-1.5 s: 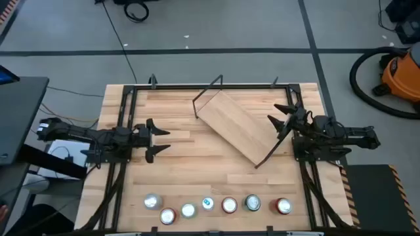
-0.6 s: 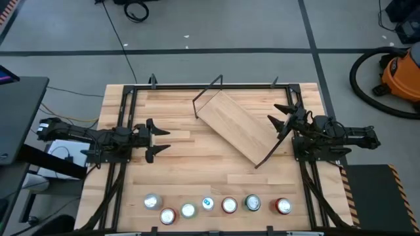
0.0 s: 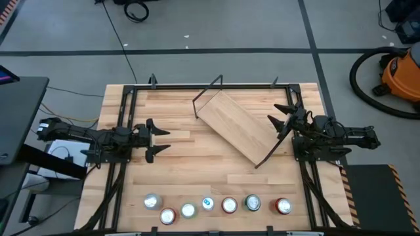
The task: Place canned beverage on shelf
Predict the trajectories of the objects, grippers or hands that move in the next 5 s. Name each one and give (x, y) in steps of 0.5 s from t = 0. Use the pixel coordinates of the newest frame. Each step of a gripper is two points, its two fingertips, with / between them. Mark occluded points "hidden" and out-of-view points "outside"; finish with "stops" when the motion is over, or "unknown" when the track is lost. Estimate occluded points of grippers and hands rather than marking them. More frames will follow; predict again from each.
robot's left gripper: (170, 134)/(170, 146) (170, 134)/(170, 146) (170, 134)/(170, 146) (170, 134)/(170, 146) (170, 134)/(170, 146) (170, 134)/(170, 145) (170, 131)/(170, 141) (168, 126)/(170, 136) (170, 131)/(169, 142) (171, 140)/(171, 153) (176, 156)/(173, 170)

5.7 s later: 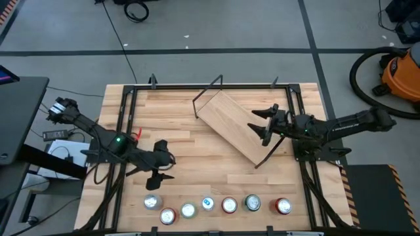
robot's left gripper: (176, 164)/(174, 178) (163, 172)/(162, 186) (153, 187)/(153, 202) (154, 194)/(154, 210) (155, 193)/(156, 208) (138, 197)/(141, 214) (134, 197)/(139, 214) (138, 196)/(142, 212) (139, 193)/(143, 211) (145, 190)/(149, 210) (150, 191)/(155, 210)
robot's right gripper: (246, 124)/(250, 112) (232, 126)/(237, 111) (229, 127)/(235, 111) (230, 125)/(236, 110) (230, 126)/(236, 111) (229, 126)/(235, 111) (229, 127)/(235, 112) stops

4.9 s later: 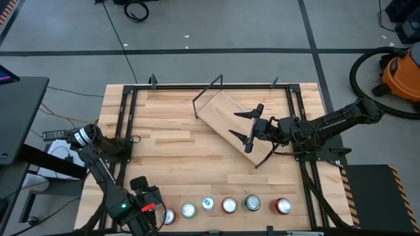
silver and pink can: (154, 202) hidden hidden hidden hidden (203, 139) (208, 128) (212, 117) (212, 115) (212, 114) (212, 112)
robot's left gripper: (150, 191)/(155, 210) (151, 191)/(156, 209) (154, 190)/(157, 206) (157, 179)/(157, 194) (176, 159)/(170, 171) (199, 144)/(191, 154) (211, 118)/(205, 130) (215, 110)/(209, 121) (215, 106)/(209, 120) (217, 101)/(211, 117) (212, 96)/(207, 111)
robot's right gripper: (229, 130)/(234, 114) (229, 130)/(234, 114) (229, 130)/(234, 114) (229, 130)/(234, 114) (228, 134)/(232, 119) (232, 137)/(238, 124) (235, 140)/(240, 126) (234, 136)/(239, 122) (232, 131)/(236, 117) (232, 124)/(236, 111) (232, 124)/(236, 111)

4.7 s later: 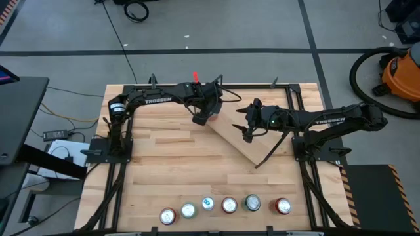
silver and pink can: (212, 113) (212, 111) (214, 108) (217, 106) (219, 103) stops
robot's left gripper: (214, 99)/(208, 114) (212, 96)/(207, 111) (218, 93)/(213, 108) (218, 89)/(212, 104) (218, 86)/(213, 101) (220, 84)/(215, 100) (216, 91)/(213, 107) (207, 129)/(205, 147) (192, 166)/(195, 186) (170, 196)/(180, 213) (169, 205)/(178, 222)

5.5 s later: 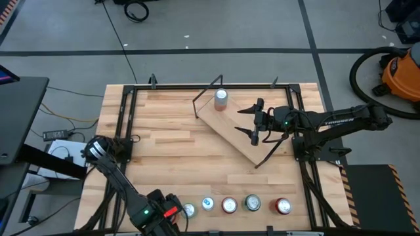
red-orange can: (169, 216) hidden hidden hidden hidden (210, 125) (211, 117) (210, 113) stops
robot's left gripper: (166, 207)/(174, 225) (164, 207)/(173, 224) (163, 197)/(167, 211) (178, 170)/(178, 184) (199, 138)/(196, 152) (210, 120)/(206, 134) (208, 107)/(205, 120) (207, 105)/(206, 118) stops
robot's right gripper: (235, 127)/(237, 112) (235, 127)/(237, 112) (235, 128)/(237, 113) (237, 132)/(239, 117) (243, 132)/(245, 118) (247, 135)/(249, 121) (244, 125)/(248, 111) stops

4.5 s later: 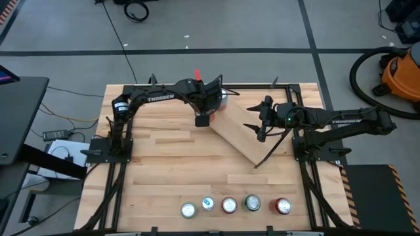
robot's left gripper: (206, 105)/(206, 117) (206, 103)/(206, 116) (206, 101)/(206, 117) (205, 99)/(204, 115) (205, 93)/(205, 110) (217, 87)/(219, 104) (220, 86)/(221, 103) (220, 84)/(220, 101) (219, 82)/(220, 99) (221, 82)/(223, 99) (215, 107)/(215, 125)

